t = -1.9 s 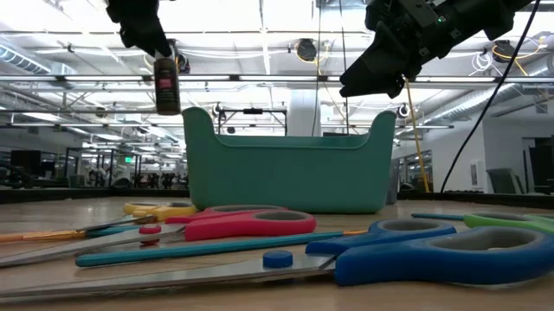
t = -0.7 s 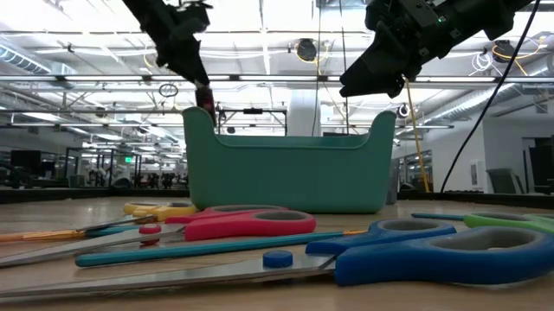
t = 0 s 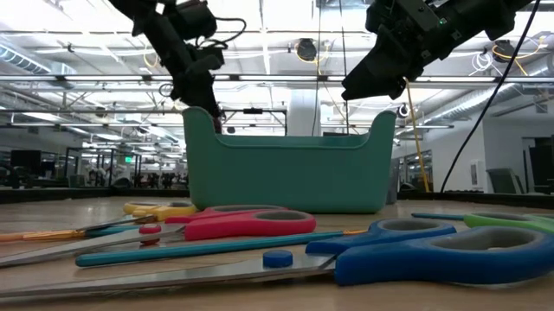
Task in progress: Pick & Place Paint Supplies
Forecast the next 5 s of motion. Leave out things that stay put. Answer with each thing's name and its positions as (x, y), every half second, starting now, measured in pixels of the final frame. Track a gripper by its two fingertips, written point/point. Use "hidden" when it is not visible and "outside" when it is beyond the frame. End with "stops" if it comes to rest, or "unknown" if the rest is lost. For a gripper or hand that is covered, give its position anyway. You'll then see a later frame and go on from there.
robot's left gripper: (214, 119)/(218, 116) (215, 143)/(220, 141) (214, 153)/(218, 152) (211, 154)/(215, 153) (211, 143)/(217, 141) (208, 93)/(214, 87) (194, 39)/(197, 29) (179, 20)/(173, 7) (162, 43)/(154, 30) (153, 54)/(143, 42) (154, 57)/(146, 44)
robot's right gripper: (351, 81)/(351, 92) (351, 81)/(351, 92) (351, 81)/(351, 92) (351, 81)/(351, 92) (351, 81)/(351, 92) (351, 81)/(351, 92) (351, 81)/(351, 92) (351, 81)/(351, 91) (352, 79)/(352, 90) (370, 21)/(358, 45) (517, 99)/(510, 117)

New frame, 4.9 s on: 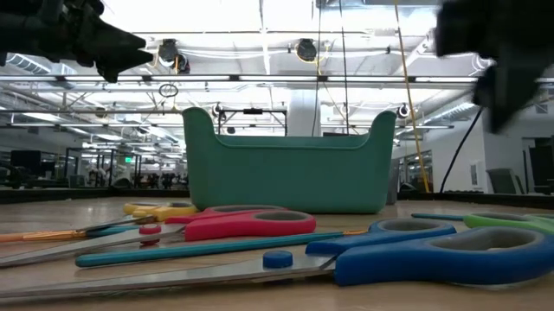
teal paintbrush: hidden hidden hidden hidden hidden hidden hidden (544, 136) (523, 116) (477, 97) (426, 78)
robot's right gripper: (475, 81)/(467, 104) outside outside outside outside outside outside (530, 124)/(530, 124) (473, 72)/(473, 72) (433, 35)/(433, 35) (395, 23)/(395, 23)

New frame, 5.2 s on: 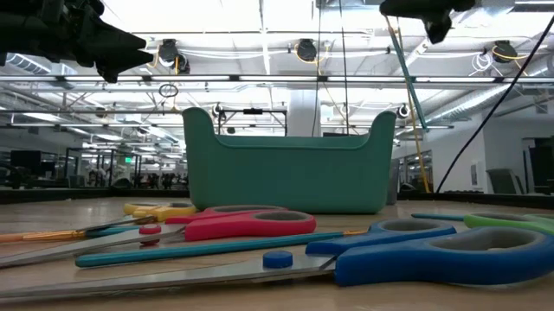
teal paintbrush: (406, 71) (385, 70) (364, 69) hidden hidden hidden hidden hidden hidden hidden hidden
robot's right gripper: (386, 12)/(386, 12) (370, 5)/(370, 5) (357, 10)/(357, 10) (358, 33)/(358, 33) (357, 81)/(357, 81) (353, 113)/(353, 113) (355, 127)/(355, 127) (354, 127)/(354, 127) (350, 118)/(353, 119) (346, 46)/(345, 55) outside

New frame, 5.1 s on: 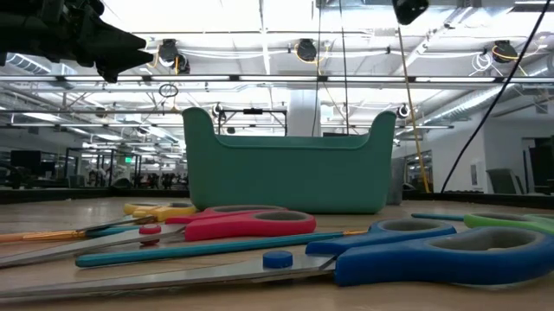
teal paintbrush: hidden hidden hidden hidden hidden hidden hidden hidden hidden (530, 176) (512, 129)
robot's right gripper: outside (477, 57)/(461, 81) outside outside outside outside outside outside outside outside outside

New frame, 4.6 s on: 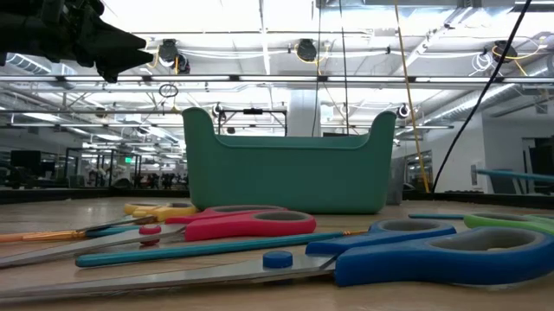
teal paintbrush: (530, 176) (508, 117) (484, 72) (452, 51) (413, 41) (381, 35) (361, 37) (345, 43) (330, 50) (322, 52) (320, 46)
robot's right gripper: outside outside outside (500, 80)/(500, 80) (436, 67)/(436, 67) (396, 60)/(396, 60) (379, 62)/(379, 62) (364, 74)/(364, 74) (352, 86)/(352, 86) (343, 91)/(343, 91) (335, 85)/(335, 85)

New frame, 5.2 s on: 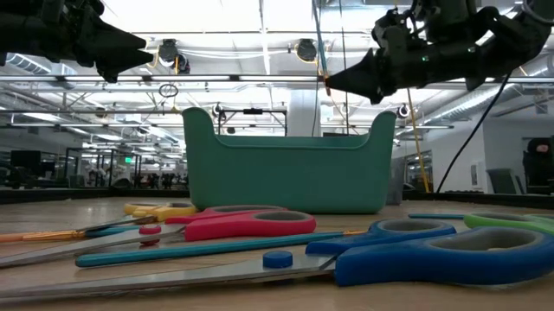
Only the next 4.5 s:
teal paintbrush: (320, 44) (322, 48) (330, 67) (342, 75) (355, 85) (360, 108) (358, 134) (360, 136) stops
robot's right gripper: (333, 82)/(333, 82) (334, 86)/(334, 86) (338, 99)/(338, 99) (354, 100)/(354, 100) (374, 91)/(374, 92) (383, 118)/(383, 118) (387, 148)/(387, 148) (389, 150)/(389, 150) stops

